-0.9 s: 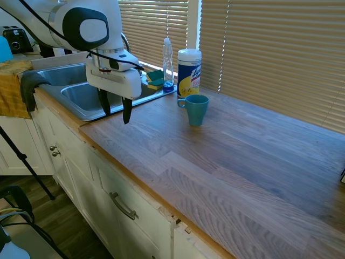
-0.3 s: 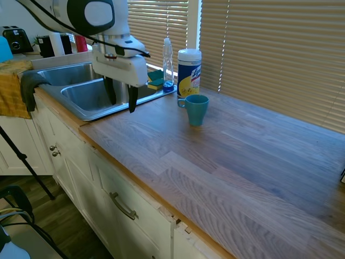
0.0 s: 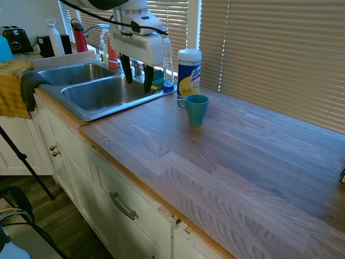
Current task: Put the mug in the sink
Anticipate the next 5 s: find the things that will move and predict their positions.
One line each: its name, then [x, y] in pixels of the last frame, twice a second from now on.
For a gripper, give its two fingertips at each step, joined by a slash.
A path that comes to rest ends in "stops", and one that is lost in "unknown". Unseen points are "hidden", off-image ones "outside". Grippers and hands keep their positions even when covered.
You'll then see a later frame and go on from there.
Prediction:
teal mug: [196, 109] [196, 109] [196, 109] [196, 109] [195, 108] [189, 103] [184, 98] [170, 91] [128, 72] [109, 70] [106, 79]
robot gripper: [130, 84]/[147, 93] [172, 77]/[184, 88] [191, 89]/[200, 100] [194, 99]/[201, 112] [195, 109]/[200, 122] [191, 107]/[195, 116] [186, 105]/[189, 110] [175, 100]/[176, 102] [133, 80]/[135, 82] [115, 77]/[116, 79] [111, 86]/[112, 88]

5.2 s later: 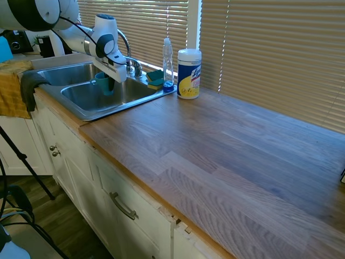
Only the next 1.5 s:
teal mug: [105, 83] [111, 97] [117, 105] [118, 108]
robot gripper: [109, 90]/[111, 91] [116, 103]/[117, 104] [120, 109]/[123, 112] [116, 108]/[126, 115]

